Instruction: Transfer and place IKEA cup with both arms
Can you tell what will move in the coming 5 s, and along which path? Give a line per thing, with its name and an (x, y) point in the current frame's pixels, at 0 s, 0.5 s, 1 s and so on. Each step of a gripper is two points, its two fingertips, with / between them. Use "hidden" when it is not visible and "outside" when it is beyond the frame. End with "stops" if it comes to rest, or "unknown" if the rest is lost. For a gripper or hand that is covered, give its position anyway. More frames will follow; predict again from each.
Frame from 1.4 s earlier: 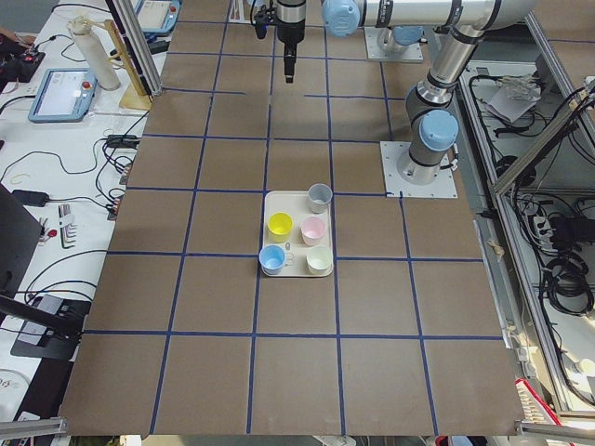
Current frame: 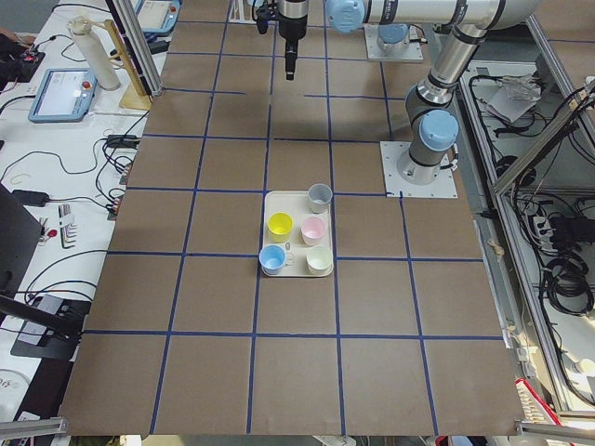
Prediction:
robot's left gripper: (291, 81)/(292, 62) (292, 81)/(293, 62) (292, 82)/(293, 64) (291, 79)/(291, 61) (290, 78)/(291, 59) (290, 77)/(291, 59) (290, 78)/(290, 59) (290, 76)/(290, 58) (292, 78)/(293, 59) (288, 67)/(289, 44) (285, 49)/(284, 20)

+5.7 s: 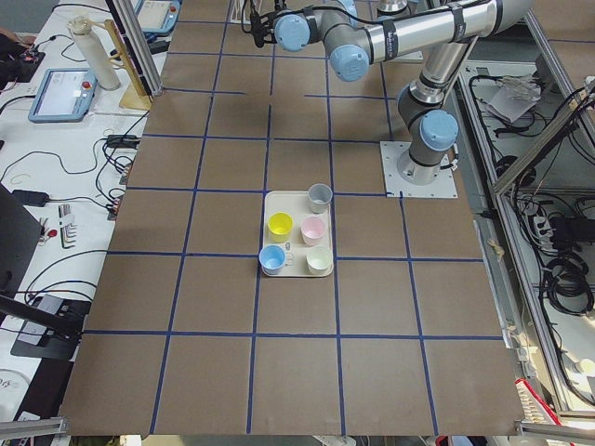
robot's left gripper: (283, 31)/(277, 0) (282, 12)/outside (284, 3)/outside outside outside outside outside outside outside outside (274, 18)/(274, 17)

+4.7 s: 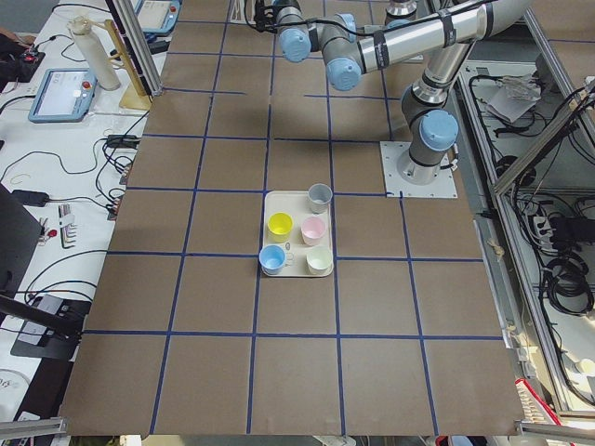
light blue cup: hidden (276, 51) (279, 92) (277, 127) (272, 157) (272, 176) (278, 184) (284, 192) (288, 197) stops
robot's left gripper: outside (273, 32)/(273, 31) (279, 86)/(279, 85) (283, 134)/(283, 133) (276, 161)/(277, 160) (272, 176)/(273, 176) (278, 193)/(279, 192) (286, 193)/(287, 192) (286, 197)/(289, 185) (279, 179)/(284, 156) (275, 126)/(280, 102)
robot's right gripper: outside outside (288, 2)/outside (285, 9)/outside outside outside stops

